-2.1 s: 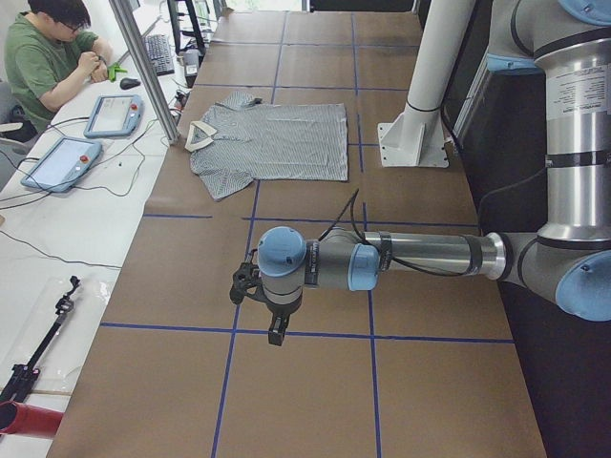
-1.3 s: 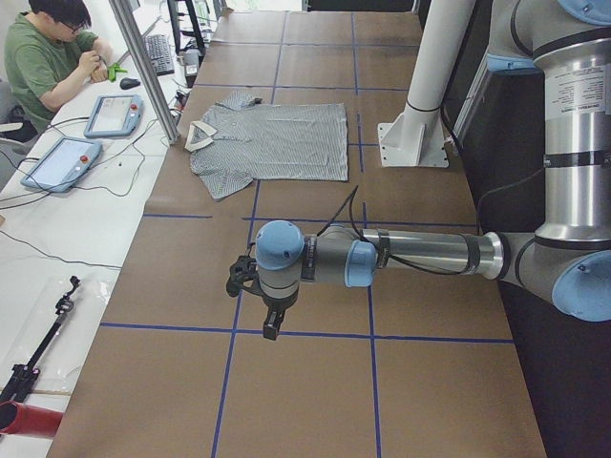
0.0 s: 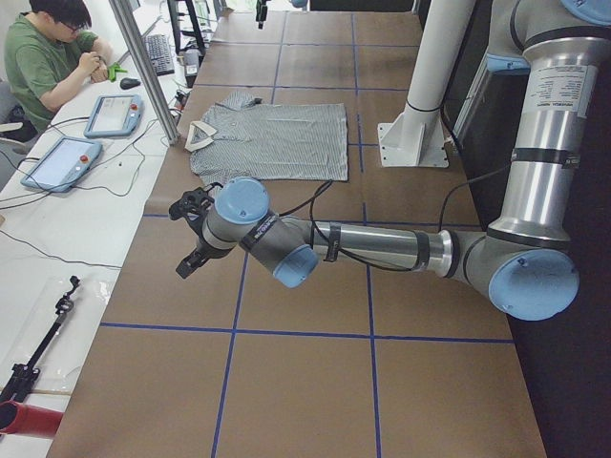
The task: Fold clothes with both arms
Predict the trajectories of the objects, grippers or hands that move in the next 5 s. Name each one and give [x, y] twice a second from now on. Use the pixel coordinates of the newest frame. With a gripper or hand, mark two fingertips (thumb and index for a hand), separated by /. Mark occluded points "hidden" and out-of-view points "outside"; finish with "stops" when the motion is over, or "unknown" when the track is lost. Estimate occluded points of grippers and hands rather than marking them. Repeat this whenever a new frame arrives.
robot's right gripper: [262, 30]/[259, 23] [239, 57]/[240, 50] [236, 81]/[238, 75] [237, 91]/[239, 84] [237, 93]/[238, 87] [236, 94]/[238, 89] [237, 95]/[238, 90] [236, 94]/[237, 93] [234, 91]/[235, 91] [231, 98]/[232, 98] [230, 112]/[230, 112]

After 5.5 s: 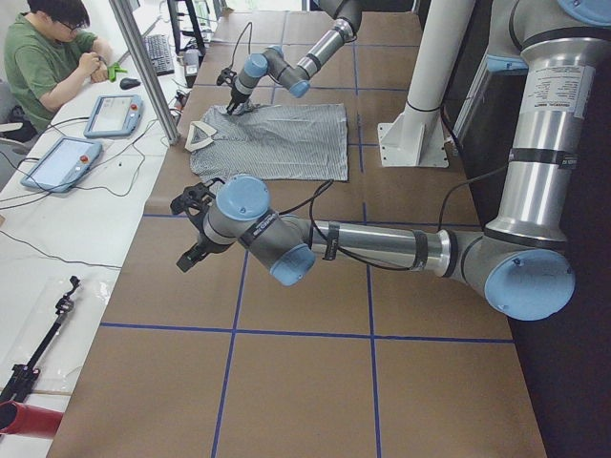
robot's left gripper: [188, 264]/[216, 242] [188, 265]/[216, 243] [188, 264]/[216, 242] [192, 252]/[220, 232] [198, 225]/[217, 203] [202, 206]/[209, 189] [212, 198]/[217, 184] [213, 200]/[216, 189] [213, 203]/[216, 194] [214, 197]/[214, 196] [215, 181]/[215, 181]
robot's right gripper: [230, 114]/[230, 114] [231, 117]/[231, 117] [230, 119]/[232, 116] [221, 110]/[226, 97] [219, 82]/[220, 70] [231, 56]/[230, 48] stops

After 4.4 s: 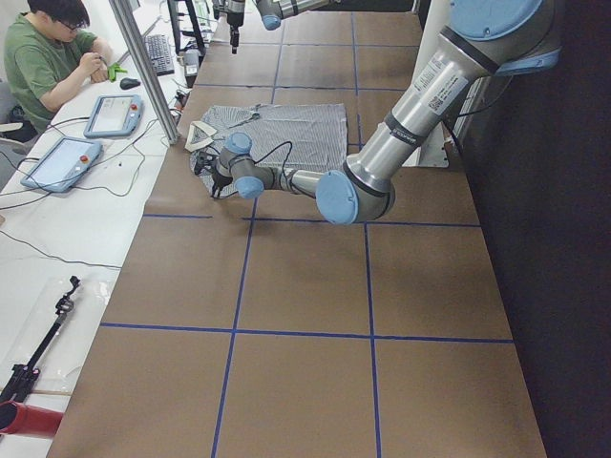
human hand on the right: [102, 64]/[106, 69] [102, 64]/[106, 69] [102, 64]/[106, 69] [102, 64]/[106, 69] outside outside outside outside outside [35, 27]/[37, 33] outside
robot's left gripper: [213, 198]/[214, 195] [214, 184]/[214, 184] [227, 152]/[227, 152] [233, 144]/[233, 144] [233, 143]/[234, 138] [245, 146]/[249, 129] [279, 147]/[285, 128] [325, 160]/[326, 139] [340, 175]/[339, 162] [341, 179]/[340, 169] [341, 180]/[340, 171]
robot's right gripper: [235, 55]/[233, 47] [235, 55]/[233, 47] [235, 56]/[234, 47] [235, 56]/[234, 48] [236, 59]/[235, 51] [256, 71]/[254, 64] [299, 80]/[300, 75] [333, 93]/[335, 85] [339, 97]/[340, 89] stops

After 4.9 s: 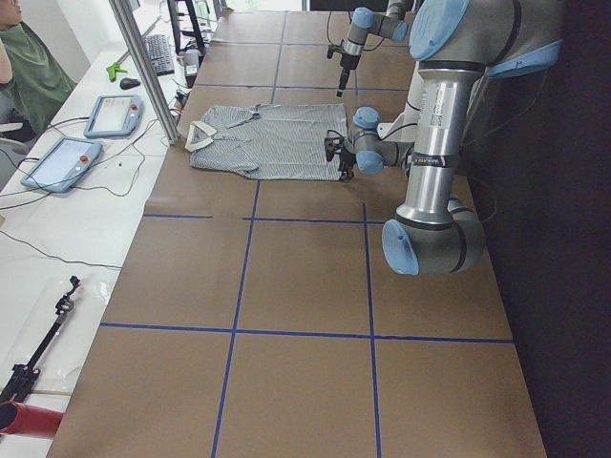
robot's right gripper: [339, 97]/[340, 89] [339, 97]/[340, 89] [339, 97]/[340, 89] [338, 97]/[339, 89] [335, 97]/[336, 90] [331, 97]/[332, 89] [330, 98]/[329, 89] [326, 97]/[326, 87] [329, 106]/[332, 97] [334, 109]/[336, 102] [337, 110]/[339, 104]

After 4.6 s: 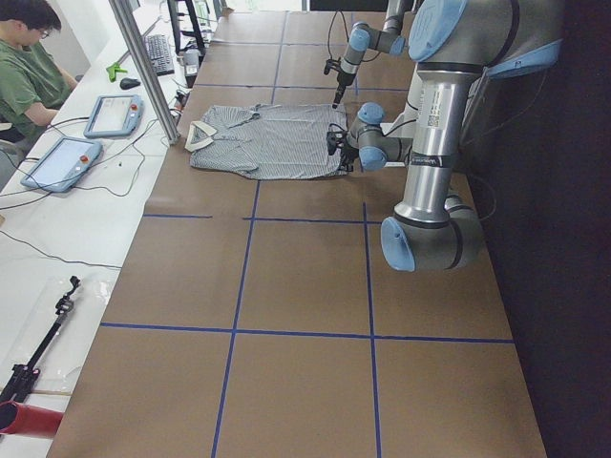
striped polo shirt: [269, 141] [269, 141] [269, 141] [270, 140] [275, 141] [279, 142] [282, 142] [278, 144] stops
robot's left gripper: [340, 170]/[340, 169] [340, 170]/[340, 169] [340, 170]/[340, 169] [341, 166]/[341, 166] [361, 134]/[361, 134] [361, 116]/[361, 116] [312, 123]/[312, 122] [268, 134]/[268, 134] [245, 154]/[245, 154] [240, 166]/[240, 165] [241, 170]/[242, 167]
robot's right gripper: [335, 109]/[337, 102] [338, 110]/[340, 104] [340, 108]/[340, 108] [342, 101]/[342, 100] [351, 74]/[351, 74] [351, 56]/[351, 56] [318, 53]/[318, 53] [282, 65]/[282, 65] [253, 89]/[253, 89] [247, 95]/[247, 95] [248, 100]/[251, 96]

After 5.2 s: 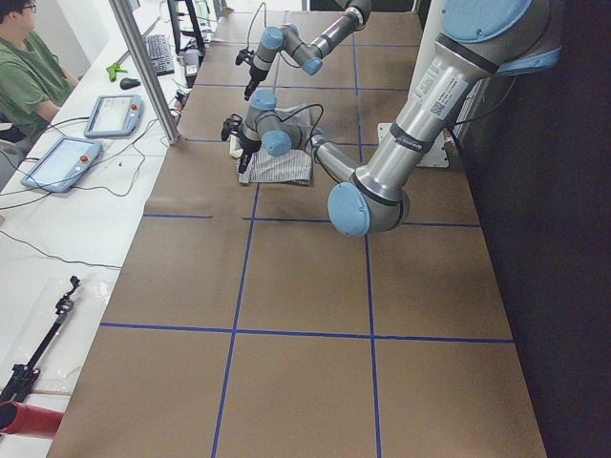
striped polo shirt: [273, 145] [273, 145] [273, 145] [273, 145] [273, 145] [273, 145] [273, 145] [271, 146] [268, 149] [263, 153] [254, 159]
human hand on the left: outside outside [63, 65]/[69, 71] [45, 50]/[47, 51] [16, 27]/[14, 21] [11, 23]/[8, 16] [10, 22]/[7, 15] [10, 24]/[7, 17] [12, 29]/[8, 23] stops
robot's left gripper: [242, 173]/[244, 166] [257, 172]/[264, 154] [296, 181]/[297, 165] [308, 183]/[308, 174] [311, 183]/[311, 175] [311, 183]/[311, 175] [310, 183]/[310, 177] [309, 181]/[309, 180] [298, 185]/[298, 184] [259, 195]/[259, 194] [224, 202]/[224, 202]
robot's right gripper: [247, 101]/[252, 93] [248, 92]/[252, 81] [251, 84]/[253, 76] stops

